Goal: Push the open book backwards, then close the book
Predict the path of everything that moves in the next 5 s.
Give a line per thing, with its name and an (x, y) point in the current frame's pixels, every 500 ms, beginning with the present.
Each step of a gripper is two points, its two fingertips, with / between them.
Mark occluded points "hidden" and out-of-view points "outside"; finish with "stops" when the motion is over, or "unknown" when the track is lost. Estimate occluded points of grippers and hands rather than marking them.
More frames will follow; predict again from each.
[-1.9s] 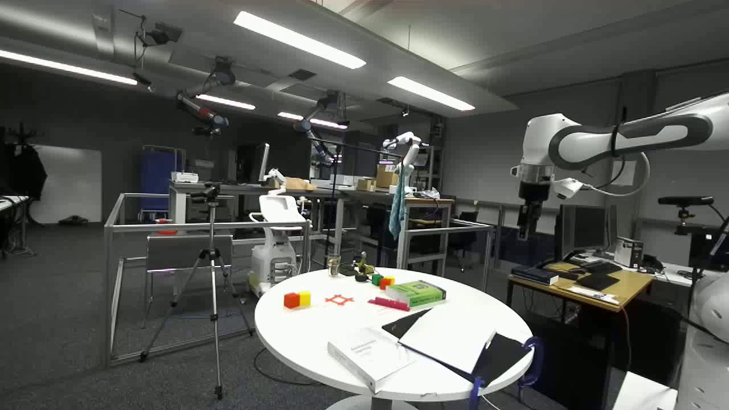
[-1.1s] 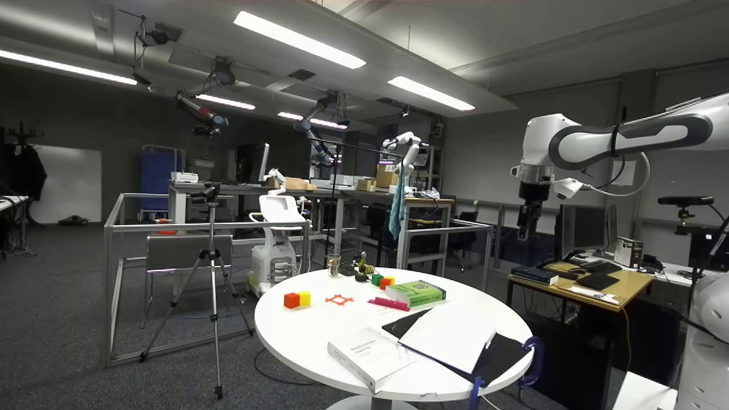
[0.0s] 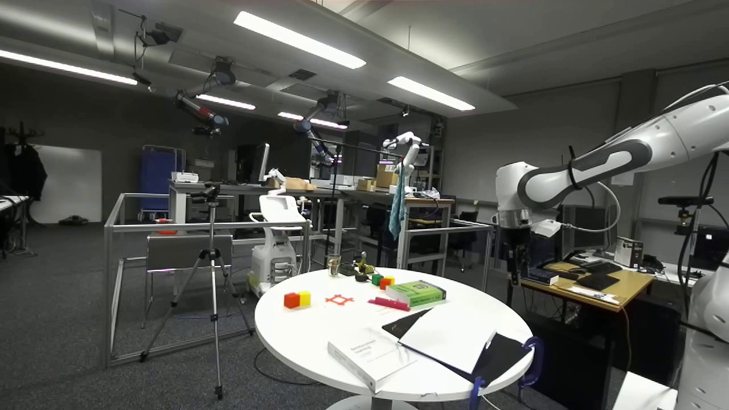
gripper: (524, 278)/(516, 286) (525, 300)/(517, 309) (530, 330)/(524, 341) (541, 345)/(534, 356) (537, 344)/(530, 355) (523, 337)/(517, 349) (518, 342)/(512, 354) (510, 341)/(504, 354) (499, 338)/(493, 351) (495, 340)/(489, 353) (493, 342)/(485, 354)

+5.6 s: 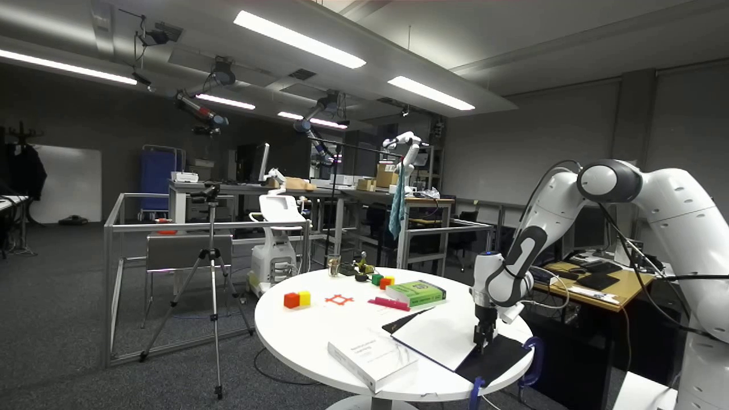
blue hardcover book: (448, 330) (444, 327) (441, 323) (438, 321) stops
gripper: (488, 342)/(480, 352) (487, 336)/(476, 345) (484, 330)/(473, 338) (480, 327)/(468, 335) (480, 326)/(468, 333) (482, 324)/(469, 332) (475, 317)/(464, 325) (477, 310)/(471, 322) (478, 297)/(482, 316) (468, 294)/(476, 316) (466, 304)/(475, 327)

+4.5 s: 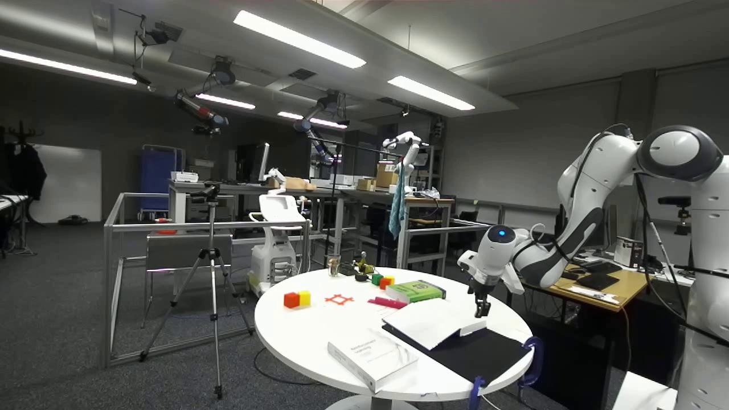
gripper: (469, 294)/(476, 316) (466, 303)/(475, 326) (466, 313)/(476, 336) (467, 316)/(477, 339) (462, 313)/(471, 337) (453, 314)/(462, 337) (449, 319)/(458, 343) (445, 320)/(454, 343) (441, 320)/(449, 343) (438, 318)/(447, 341) (436, 316)/(445, 339)

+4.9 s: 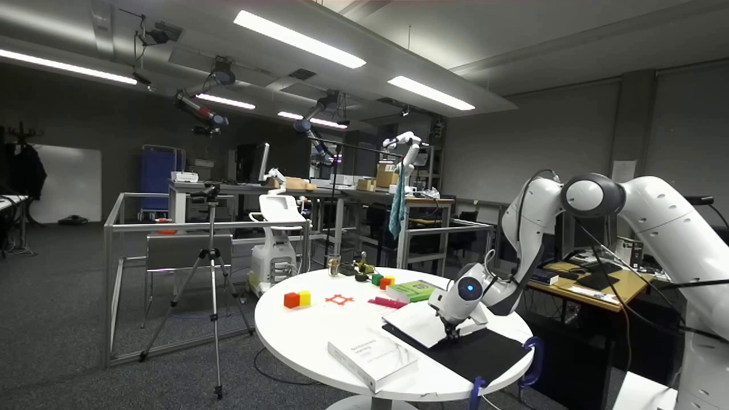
blue hardcover book: (436, 318) (436, 316) (436, 315) (437, 311) (440, 308) (442, 306) (444, 303) (446, 301) (448, 301) (449, 306) (450, 312)
gripper: (437, 317)/(446, 340) (437, 314)/(445, 337) (440, 311)/(447, 334) (442, 306)/(447, 329) (443, 301)/(446, 323) (444, 294)/(445, 316) (447, 289)/(446, 310) (456, 286)/(452, 306) (462, 279)/(455, 298) (469, 274)/(461, 292) (480, 277)/(471, 294)

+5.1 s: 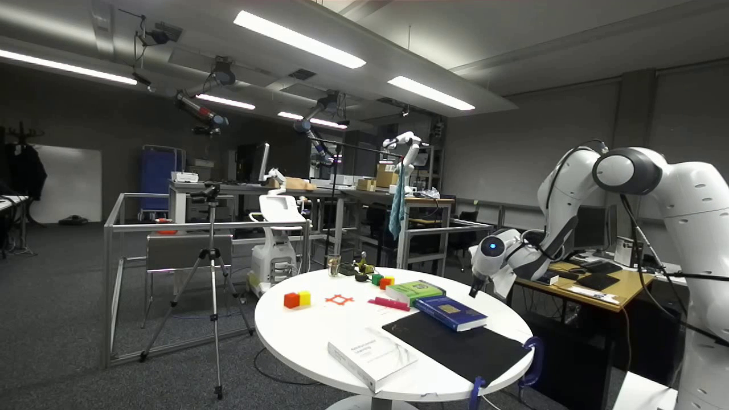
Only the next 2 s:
gripper: (482, 278)/(473, 295) (494, 280)/(483, 295) (505, 272)/(493, 285) (513, 262)/(500, 274) (516, 258)/(504, 267)

